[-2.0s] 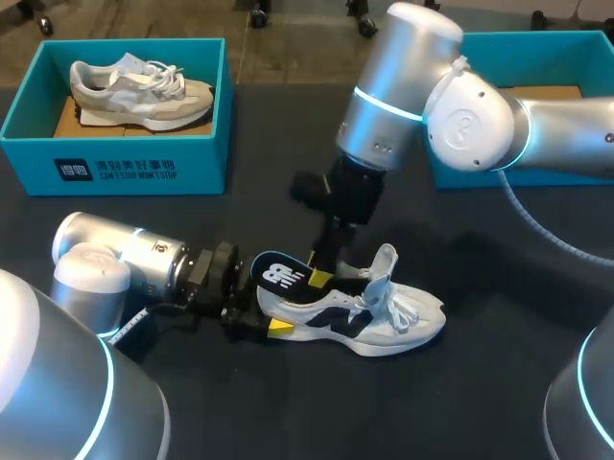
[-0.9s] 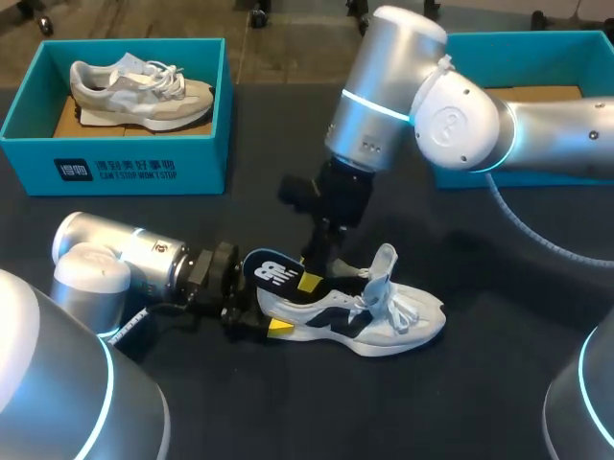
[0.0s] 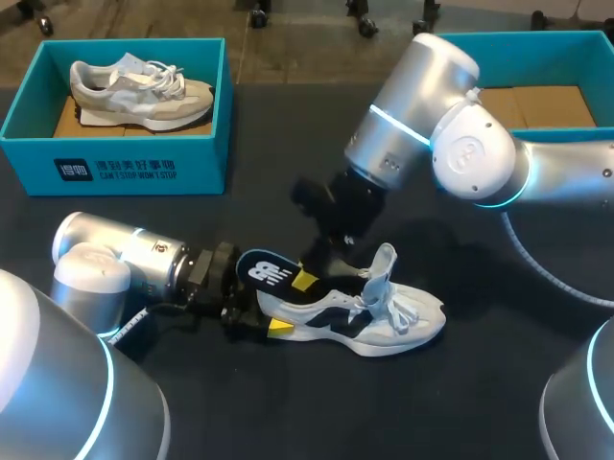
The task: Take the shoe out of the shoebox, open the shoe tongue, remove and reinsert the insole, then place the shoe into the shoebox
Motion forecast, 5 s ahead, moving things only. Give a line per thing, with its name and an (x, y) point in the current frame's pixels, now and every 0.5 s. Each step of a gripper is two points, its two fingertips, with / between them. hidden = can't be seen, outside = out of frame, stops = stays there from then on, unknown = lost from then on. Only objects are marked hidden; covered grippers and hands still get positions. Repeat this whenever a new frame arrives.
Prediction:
black and blue insole: (315, 289) (305, 277) (289, 248) (292, 229) (293, 191) (334, 175) (347, 142) (363, 144) (388, 143) (425, 156) (434, 165)
robot's right gripper: (298, 289)/(297, 288) (288, 275)/(288, 274) (270, 248)/(270, 246) (278, 220)/(278, 219) (281, 183)/(281, 182) (323, 165)/(323, 164) (336, 128)/(336, 128) (355, 135)/(355, 134) (377, 128)/(377, 127) (418, 143)/(417, 142) (425, 154)/(425, 153)

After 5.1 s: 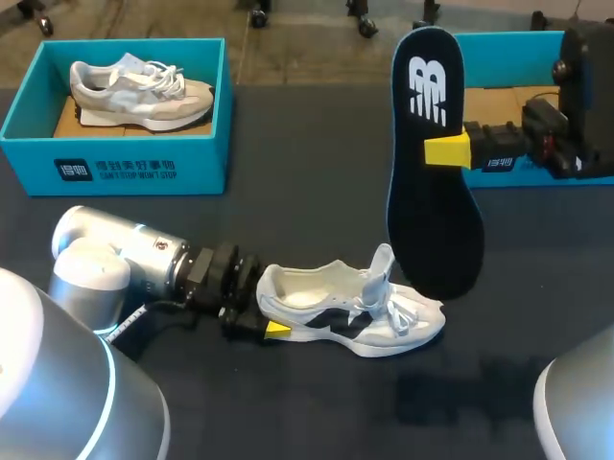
robot's left gripper: (303, 291)/(290, 330) (292, 290)/(279, 329) (276, 281)/(267, 320) (272, 279)/(264, 319) (274, 273)/(265, 314) (275, 267)/(264, 308) (274, 266)/(266, 305) (276, 267)/(269, 308) (292, 243)/(282, 284) (327, 239)/(318, 280) (339, 257)/(333, 295)

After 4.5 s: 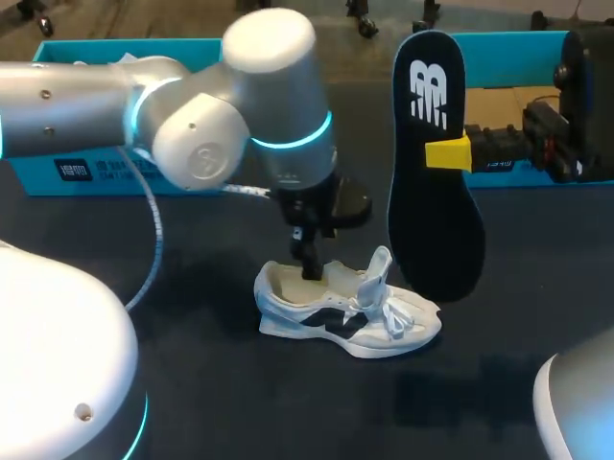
white sneaker with black logo: (344, 310) (344, 308) (344, 307) (342, 305) (335, 302) (322, 298) (308, 311) (313, 330) (320, 337) stops
robot's left gripper: (327, 239)/(318, 280) (339, 257)/(333, 295) (338, 280)/(337, 289) (339, 279)/(339, 280) (344, 271)/(342, 273) (331, 275)/(329, 275) (320, 296)/(318, 297) (328, 316)/(326, 316) (361, 316)/(343, 317) (393, 253)/(339, 268) (372, 192)/(323, 222)

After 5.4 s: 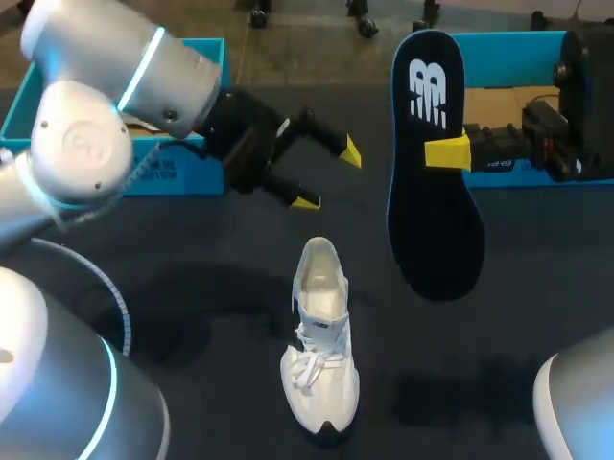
black and blue insole: (436, 169) (439, 170) (445, 168) (430, 141) (433, 120) (433, 118) (418, 127) (408, 134) (406, 133) (406, 133) (407, 129)
robot's left gripper: (358, 164)/(321, 202) (355, 144)/(335, 188) (346, 121)/(343, 164) (340, 114)/(340, 159) (340, 114)/(340, 158) (340, 113)/(340, 158) (340, 114)/(341, 158) (356, 116)/(355, 159) (389, 116)/(387, 150) (403, 122)/(401, 139) (403, 126)/(402, 133)
robot's right gripper: (426, 156)/(426, 155) (426, 156)/(426, 155) (437, 149)/(437, 149) (419, 119)/(419, 119) (430, 91)/(430, 92) (422, 87)/(421, 88) (397, 98)/(396, 99) (393, 102)/(393, 103) stops

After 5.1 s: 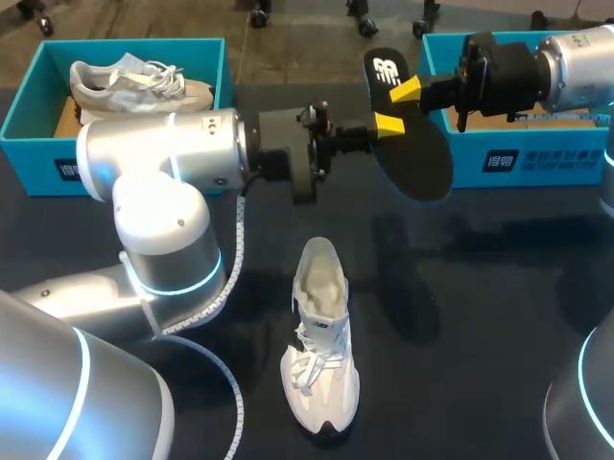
black and blue insole: (408, 127) (397, 129) (373, 123) (348, 116) (333, 115) (330, 123) (325, 130) (331, 149) (339, 159) stops
robot's left gripper: (403, 129)/(402, 132) (393, 129)/(392, 132) (345, 126)/(345, 130) (332, 120)/(332, 124) (331, 110)/(330, 113) (326, 116)/(326, 119) (321, 123)/(321, 123) (329, 130)/(329, 129) (334, 135)/(334, 133) stops
robot's right gripper: (391, 100)/(391, 101) (398, 89)/(396, 107) (421, 89)/(414, 136) (421, 90)/(414, 137) (421, 90)/(414, 137) (421, 90)/(414, 137) (421, 90)/(414, 137) (421, 90)/(414, 137) (410, 85)/(415, 129) (393, 62)/(423, 101) (360, 51)/(413, 81)

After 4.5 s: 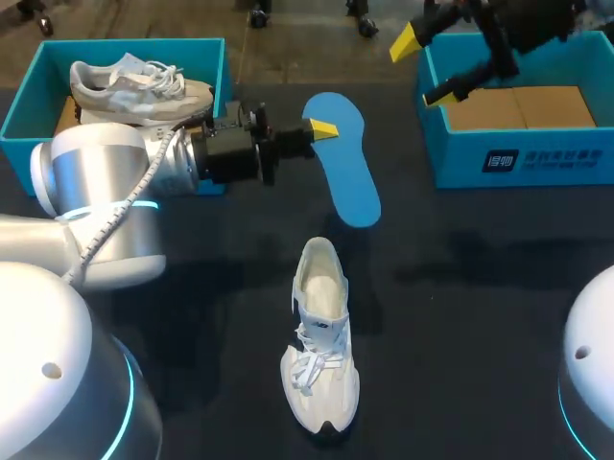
black and blue insole: (342, 158) (342, 160) (342, 161) (342, 161) (342, 160) (340, 155) (331, 138) (321, 122) (314, 110) (311, 108) (313, 120)
robot's left gripper: (336, 134)/(336, 131) (336, 136)/(336, 133) (336, 136)/(336, 133) (336, 136)/(336, 133) (336, 136)/(336, 133) (336, 129)/(336, 126) (325, 116)/(325, 114) (313, 95)/(313, 95) (307, 92)/(307, 93) (303, 116)/(303, 118) (308, 125)/(308, 128)
robot's right gripper: (393, 62)/(423, 101) (360, 51)/(413, 81) (325, 70)/(391, 81) (303, 73)/(372, 79) (351, 63)/(414, 87) (384, 86)/(428, 123) (400, 91)/(419, 138) (408, 91)/(406, 143) stops

